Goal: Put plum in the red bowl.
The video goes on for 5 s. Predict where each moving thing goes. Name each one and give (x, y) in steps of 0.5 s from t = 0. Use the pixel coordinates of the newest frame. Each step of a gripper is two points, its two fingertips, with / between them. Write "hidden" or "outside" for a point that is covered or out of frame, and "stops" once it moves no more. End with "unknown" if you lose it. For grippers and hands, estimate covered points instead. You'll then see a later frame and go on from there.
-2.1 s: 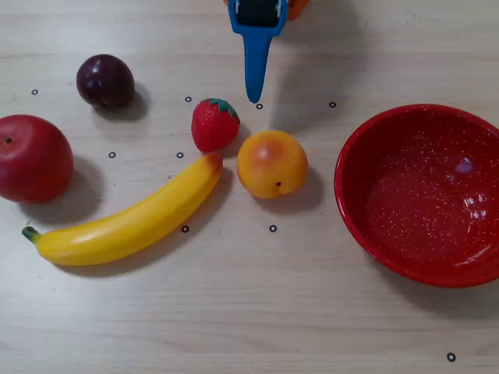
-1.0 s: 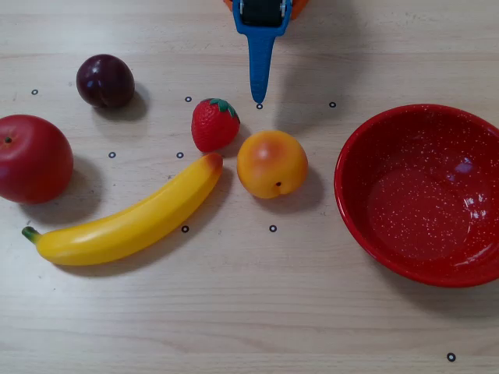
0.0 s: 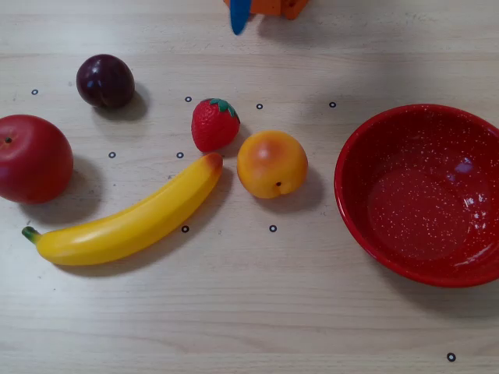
blue robot gripper: (237, 34)/(239, 27) (172, 42)/(176, 28) (107, 50)/(113, 28) (83, 70)/(94, 31) (87, 99)/(104, 36) (99, 113)/(115, 44) (101, 120)/(115, 53) (102, 123)/(115, 57) (104, 123)/(116, 59) (106, 123)/(117, 61) (109, 118)/(115, 59)

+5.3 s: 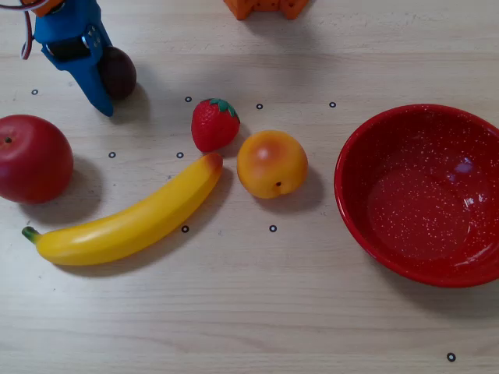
dark purple plum: (108, 73) (108, 72) (102, 61) (163, 60) (345, 61) (453, 125) (442, 182) (449, 203) (452, 210) stops
blue robot gripper: (110, 115)/(115, 58) (108, 111)/(113, 56) (98, 106)/(108, 46) (161, 108)/(167, 44) (355, 111)/(335, 45) (488, 171)/(419, 126) (492, 214)/(410, 176) (414, 161)/(383, 147) (318, 108)/(314, 103) (264, 111)/(264, 102) (265, 106)/(265, 98)

